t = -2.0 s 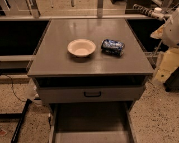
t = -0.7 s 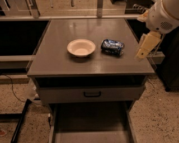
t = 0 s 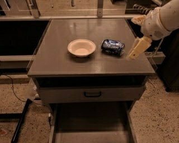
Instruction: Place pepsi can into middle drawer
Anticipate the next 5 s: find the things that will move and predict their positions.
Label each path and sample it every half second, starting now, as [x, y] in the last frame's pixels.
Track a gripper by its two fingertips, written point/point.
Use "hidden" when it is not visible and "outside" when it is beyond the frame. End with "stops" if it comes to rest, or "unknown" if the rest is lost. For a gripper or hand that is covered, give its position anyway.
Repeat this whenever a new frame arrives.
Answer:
blue pepsi can: [113, 47] [113, 47] [113, 47] [113, 47] [113, 48] [113, 49] [112, 49] [112, 49] [112, 49] [116, 48] [121, 46]
robot gripper: [128, 59]/[132, 20] [121, 59]/[125, 24] [114, 58]/[119, 28] [111, 59]/[116, 31] [109, 57]/[113, 34] [108, 55]/[112, 38] [107, 53]/[110, 41] [107, 53]/[110, 41] [107, 53]/[110, 41] [110, 52]/[113, 40] [115, 51]/[117, 38]

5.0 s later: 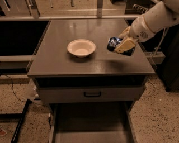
blue pepsi can: [121, 46] [131, 54] [138, 70] [143, 88] [146, 103] [133, 111] [121, 117] [116, 120] [114, 122] [110, 123] [107, 124]
robot gripper: [115, 51]/[117, 38] [124, 59]/[125, 44] [130, 75]/[133, 59] [135, 93]/[138, 76] [138, 107]/[141, 91] [125, 115]/[129, 100] [114, 121]/[118, 108] [110, 124]/[114, 112] [108, 125]/[112, 114] [105, 126]/[109, 115] [102, 127]/[107, 116]

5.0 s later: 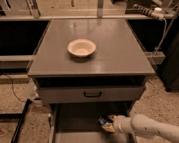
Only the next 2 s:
blue pepsi can: [107, 124] [103, 122] [100, 123] stops
robot gripper: [102, 127]/[107, 116] [98, 126]/[103, 115] [96, 126]/[100, 116] stops

